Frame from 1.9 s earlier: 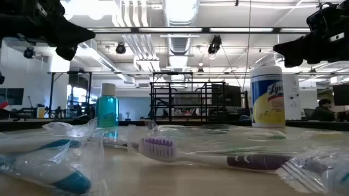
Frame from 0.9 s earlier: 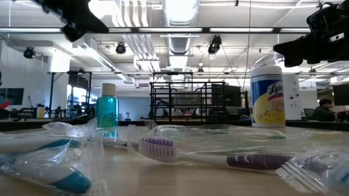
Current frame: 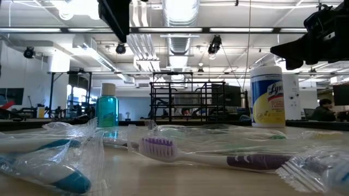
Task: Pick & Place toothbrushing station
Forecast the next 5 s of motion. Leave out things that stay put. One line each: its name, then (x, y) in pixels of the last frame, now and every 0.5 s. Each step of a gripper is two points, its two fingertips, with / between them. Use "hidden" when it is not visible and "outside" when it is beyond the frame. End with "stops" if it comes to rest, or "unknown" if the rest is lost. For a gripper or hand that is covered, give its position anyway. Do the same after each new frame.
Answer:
blue mouthwash bottle: (107, 106) (107, 106) (107, 106) (107, 106) (107, 106) (106, 106) (105, 106) (104, 105) (103, 105) (107, 71) (103, 38)
robot's left gripper: (124, 44)/(126, 36) (114, 64)/(121, 54) (113, 78)/(115, 72) (112, 92)/(113, 90) (112, 95)/(112, 95) (107, 102)/(107, 103) (108, 103)/(107, 103) (107, 103)/(106, 103) (106, 102)/(105, 103) (112, 66)/(110, 64) (102, 26)/(98, 23)

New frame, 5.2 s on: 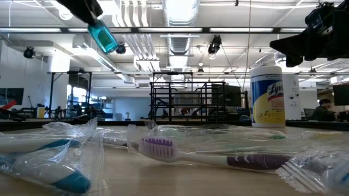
blue mouthwash bottle: (99, 32) (101, 32) (132, 16) (166, 22) (176, 55) (182, 70) (183, 93) (181, 104) (182, 105) (185, 105) (191, 105)
robot's left gripper: (98, 28)/(93, 25) (92, 39)/(86, 36) outside (172, 24)/(172, 22) (174, 57)/(173, 56) (179, 63)/(179, 62) (180, 84)/(179, 84) (180, 94)/(179, 95) (181, 95)/(180, 96) (185, 87)/(183, 87) (183, 89)/(182, 88)

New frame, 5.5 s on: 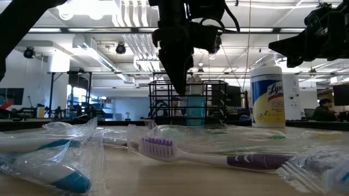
robot's left gripper: (182, 98)/(180, 97) (188, 94)/(186, 93) (191, 88)/(190, 87) (191, 89)/(189, 86) (187, 83)/(185, 80) (188, 77)/(186, 73) (194, 76)/(194, 76) (194, 83)/(194, 83) (192, 67)/(192, 67) (147, 21)/(147, 21) (112, 31)/(112, 30)

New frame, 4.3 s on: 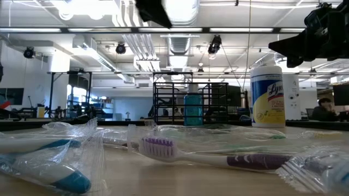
robot's left gripper: (167, 25)/(167, 25) (122, 26)/(122, 26) (98, 44)/(98, 44) (89, 59)/(89, 59) (90, 57)/(90, 57) (89, 59)/(89, 59) (88, 60)/(88, 60) stops
robot's right gripper: (268, 46)/(268, 46) (268, 45)/(268, 45) (268, 42)/(268, 42) (269, 38)/(269, 38) (269, 33)/(269, 33) (255, 16)/(255, 16) (227, 29)/(227, 29) (199, 30)/(199, 30) outside outside outside

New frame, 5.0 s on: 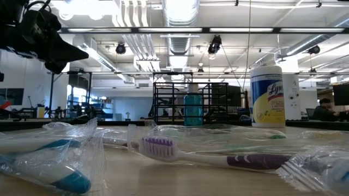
blue mouthwash bottle: hidden hidden hidden hidden hidden hidden hidden hidden hidden (334, 60) (197, 19)
robot's right gripper: outside outside outside outside outside outside outside outside outside (333, 21)/(314, 30) (199, 3)/(200, 9)

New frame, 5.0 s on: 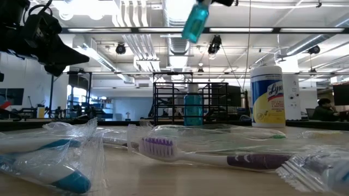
blue mouthwash bottle: (197, 19) (182, 48) (181, 60) (181, 67) (181, 79) (181, 88) (182, 97) (181, 105) stops
robot's left gripper: (88, 65)/(88, 65) (87, 70)/(87, 70) (86, 72)/(86, 72) (86, 72)/(86, 72) (86, 72)/(86, 72) (86, 72)/(86, 72) (86, 72)/(86, 72) (86, 73)/(86, 73) stops
robot's right gripper: (199, 3)/(200, 9) (181, 34)/(181, 37) (180, 46)/(178, 49) (179, 51)/(177, 54) (178, 63)/(176, 65) (177, 76)/(175, 78) (180, 85)/(178, 86) (178, 81)/(174, 83) (185, 61)/(182, 66) outside outside

